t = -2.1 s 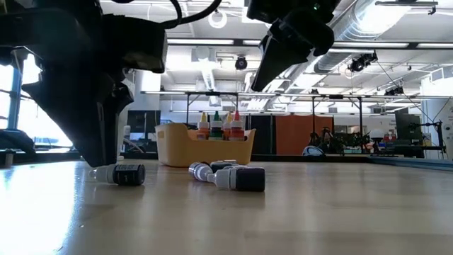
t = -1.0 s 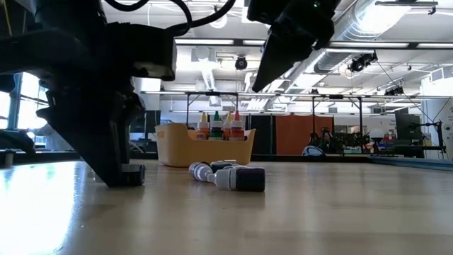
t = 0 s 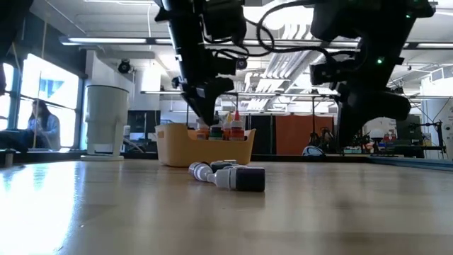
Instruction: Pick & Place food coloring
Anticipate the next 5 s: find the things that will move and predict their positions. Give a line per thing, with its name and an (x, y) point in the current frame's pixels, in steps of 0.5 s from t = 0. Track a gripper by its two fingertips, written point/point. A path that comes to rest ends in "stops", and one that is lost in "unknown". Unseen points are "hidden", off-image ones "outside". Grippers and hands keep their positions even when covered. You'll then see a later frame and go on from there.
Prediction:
red food coloring bottle: hidden hidden hidden hidden (191, 169) (176, 169) (188, 169) stops
red food coloring bottle: hidden hidden hidden hidden (226, 165) (226, 165) (231, 165) (212, 120) (222, 123) hidden hidden
robot's left gripper: (206, 123)/(210, 126) (201, 108)/(205, 110) (164, 49)/(166, 50) (147, 31)/(149, 32) (146, 28)/(147, 28) (145, 28)/(147, 28) (145, 28)/(147, 28) (145, 28)/(147, 28) (145, 28)/(147, 28) (146, 28)/(148, 28) (149, 27)/(151, 27)
robot's right gripper: (340, 145)/(338, 140) (281, 117)/(278, 116) (251, 72)/(244, 74) (224, 152)/(218, 148) (233, 176)/(227, 170) (230, 172)/(225, 167) (227, 170)/(227, 169) (208, 124)/(209, 124) (216, 119)/(218, 117) (215, 117)/(212, 116) (229, 145)/(228, 140)

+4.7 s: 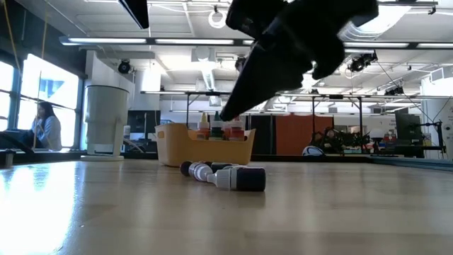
dark food coloring bottle: (226, 169) (226, 169) (222, 165) (214, 164) (203, 165) stops
dark food coloring bottle: (239, 174) (238, 172) (237, 173) (237, 174) (237, 174) (237, 174) (237, 174) (242, 173) (250, 173) (239, 170) (222, 156)
robot's left gripper: (146, 28)/(148, 28) (149, 28)/(151, 27) (149, 28)/(151, 27) (149, 28)/(151, 27) (152, 26)/(154, 26) (136, 48)/(137, 49) (190, 92)/(188, 89) (185, 127)/(183, 128) (186, 132)/(184, 136) stops
robot's right gripper: (226, 119)/(222, 118) (233, 171)/(232, 163) (230, 182)/(229, 176) (196, 113)/(197, 111) (206, 125)/(206, 123) (224, 105)/(223, 101) (264, 66)/(252, 74) (238, 162)/(238, 154) (247, 185)/(244, 174) (241, 190)/(240, 186) (204, 150)/(206, 147)

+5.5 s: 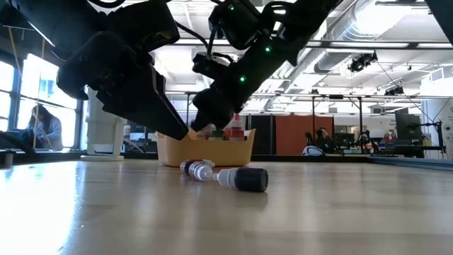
dark food coloring bottle: (200, 171) (200, 171) (200, 171) (201, 172) (201, 172) (204, 161) (208, 143) (212, 125) hidden hidden hidden
robot's left gripper: (186, 132)/(184, 136) (186, 132)/(184, 136) (187, 132)/(180, 139) (206, 134)/(196, 138) (208, 157)/(194, 161) (209, 181)/(197, 185) (215, 175)/(213, 176) (214, 118)/(216, 124) (204, 133)/(207, 137) (205, 133)/(210, 139) (218, 74)/(223, 78)
robot's right gripper: (195, 129)/(198, 126) (195, 133)/(201, 128) (247, 102)/(245, 96) (311, 52)/(302, 54) (330, 59)/(321, 61) (331, 60)/(322, 62) (330, 60)/(321, 62) (329, 60)/(321, 62) (329, 60)/(321, 62) (322, 59)/(315, 62) (300, 64)/(288, 80)

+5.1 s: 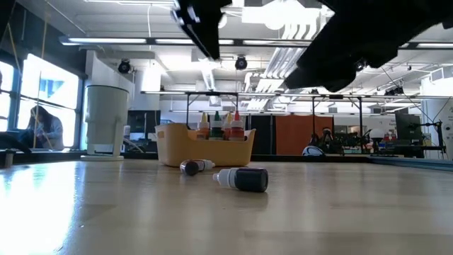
purple food coloring bottle: (241, 179) (241, 179) (249, 177) (243, 173) (226, 167) (214, 164) (225, 167) (230, 167) stops
red food coloring bottle: (189, 168) (189, 168) (189, 168) (189, 168) (189, 168) (187, 168) (184, 168) (184, 168) (179, 168) (171, 167) (157, 169)
robot's left gripper: (211, 58)/(218, 61) (180, 21)/(187, 26) (179, 20)/(184, 25) (179, 20)/(184, 25) (178, 21)/(183, 25) (177, 21)/(183, 26) (172, 24)/(177, 27) (180, 114)/(182, 118) (189, 151)/(187, 156) (181, 176)/(178, 181) (189, 173)/(186, 178)
robot's right gripper: (300, 63)/(288, 79) (250, 117)/(248, 120) (247, 187)/(250, 180) (249, 184)/(250, 181) (218, 99)/(221, 97) (198, 117)/(202, 114) (231, 106)/(229, 104) (255, 142)/(245, 137) (246, 151)/(239, 148) stops

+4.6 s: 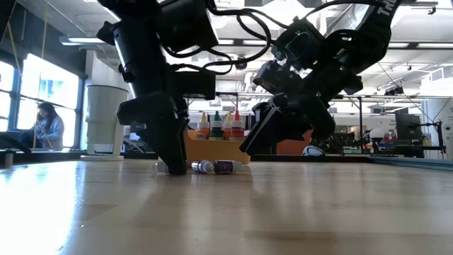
red food coloring bottle: (170, 167) (154, 169) (137, 171) (132, 172) (143, 171) (184, 171) (175, 170) (179, 169) (183, 169) stops
robot's left gripper: (179, 183)/(175, 188) (193, 169)/(192, 173) (192, 145)/(192, 145) (148, 124)/(139, 120) (131, 166)/(110, 180) (145, 172)/(128, 187) (167, 166)/(156, 182) (181, 159)/(167, 176) (199, 158)/(178, 175) (199, 162)/(172, 178) (198, 161)/(165, 173)

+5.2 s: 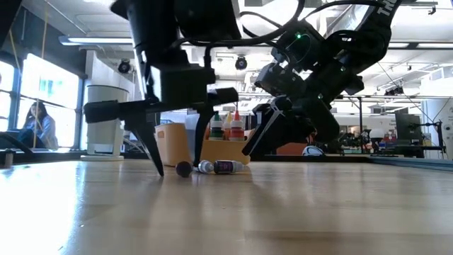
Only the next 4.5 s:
red food coloring bottle: (183, 169) (182, 169) (181, 169) (182, 166) (191, 148) (197, 118) hidden hidden hidden hidden
robot's left gripper: (193, 169)/(161, 178) (186, 173)/(165, 179) (185, 174)/(169, 180) (182, 175)/(175, 178) (196, 147)/(192, 151) (197, 119)/(195, 123) (204, 127)/(202, 133) (174, 85)/(172, 92) (136, 66)/(133, 71) (166, 102)/(166, 104)
robot's right gripper: (250, 157)/(243, 153) (250, 157)/(243, 153) (250, 157)/(243, 153) (250, 157)/(243, 153) (263, 169)/(254, 165) (263, 170)/(254, 165) (252, 156)/(243, 153) (246, 149)/(238, 146) (243, 139)/(234, 138) (232, 145)/(223, 142)

